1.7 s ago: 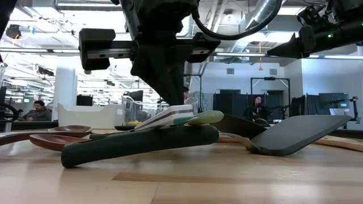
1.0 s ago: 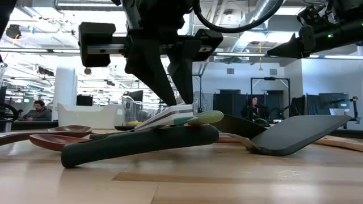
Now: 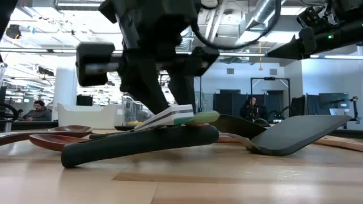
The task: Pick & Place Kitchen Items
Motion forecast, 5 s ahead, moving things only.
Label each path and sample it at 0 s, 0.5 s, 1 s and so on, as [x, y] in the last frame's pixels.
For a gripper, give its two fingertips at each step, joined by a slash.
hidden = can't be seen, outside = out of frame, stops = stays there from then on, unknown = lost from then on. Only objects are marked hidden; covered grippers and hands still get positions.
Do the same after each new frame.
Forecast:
green-handled knife: [190, 120] [198, 121] [207, 122] [215, 101] [222, 66] [190, 9] hidden [139, 32] [124, 47] [104, 71] [94, 89]
reddish-brown wooden spoon: [119, 142] [113, 144] [107, 145] stops
robot's left gripper: [191, 118]/[173, 123] [191, 130]/[173, 134] [186, 130]/[181, 131] [185, 129]/[183, 130] [210, 76]/[208, 77] outside outside [151, 26]/[151, 26] [131, 52]/[131, 52] [110, 75]/[110, 75] [102, 90]/[102, 91]

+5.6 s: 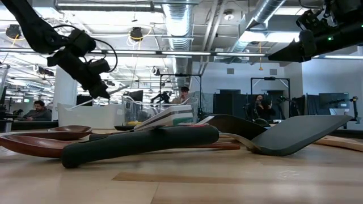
green-handled knife: [99, 97] [99, 97] [99, 97] hidden hidden hidden hidden [88, 112] stops
white plastic bin: [91, 116] [91, 116] [91, 116] [91, 116] [91, 116] [91, 116] [89, 115] [85, 114] [82, 113] stops
robot's left gripper: [109, 96]/[109, 97] [108, 96]/[108, 97] [108, 96]/[109, 97] [107, 95]/[109, 97] [110, 86]/[111, 87] [115, 76]/[115, 76] [115, 92]/[115, 92] [117, 105]/[117, 105] [120, 102]/[120, 102] [122, 99]/[122, 99] [108, 96]/[108, 96]

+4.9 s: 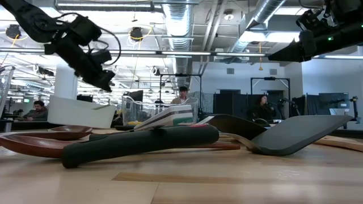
green-handled knife: [86, 112] [87, 112] [92, 112] [97, 113] [99, 114] [99, 114] [99, 114] [97, 114] [96, 114] [94, 114] hidden
white plastic bin: [82, 113] [82, 113] [86, 114] [89, 115] stops
robot's left gripper: [111, 91]/[111, 91] [109, 108]/[109, 108] [118, 117]/[118, 117] [119, 105]/[119, 105] [99, 102]/[99, 102] [82, 110]/[82, 110] [71, 108]/[71, 108] [78, 106]/[78, 106] [69, 119]/[69, 119] [67, 118]/[67, 118] [66, 114]/[66, 114]

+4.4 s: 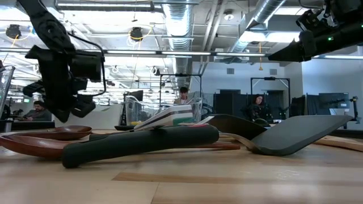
robot's left gripper: [66, 120]/[66, 120] [65, 114]/[65, 114] [68, 128]/[68, 128] [98, 119]/[98, 119] [146, 25]/[146, 25] outside [239, 12]/[239, 12] [285, 27]/[285, 27] [253, 10]/[253, 10] outside [244, 18]/[244, 18]

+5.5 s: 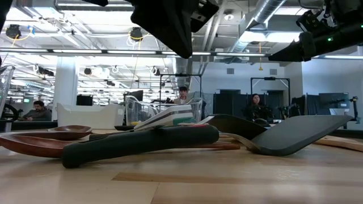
knife with white striped handle: [163, 118] [163, 118] [163, 118] [163, 118] [163, 118] [163, 118] [170, 102] [178, 86] [180, 63] [159, 13] [145, 14]
robot's left gripper: [185, 53]/[185, 53] [176, 54]/[175, 54] [155, 83]/[154, 83] [142, 113]/[127, 113] [156, 115]/[131, 116] [149, 129]/[124, 131] [151, 128]/[138, 129] [147, 126]/[146, 126] [178, 51]/[178, 50] outside outside

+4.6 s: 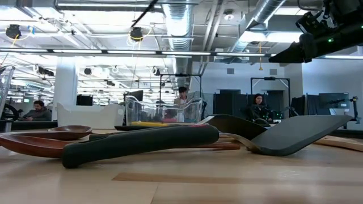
knife with white striped handle: [154, 3] [142, 17] [130, 30] [119, 46] [109, 70] [101, 82] [99, 89] [101, 96] [103, 103] hidden hidden
robot's left gripper: outside outside [142, 19]/[142, 19] [124, 43]/[124, 44] [115, 71]/[115, 71] [105, 83]/[106, 83] [109, 86]/[109, 86] [109, 102]/[109, 102] [109, 103]/[109, 104] [108, 103]/[110, 104] [118, 86]/[119, 86]

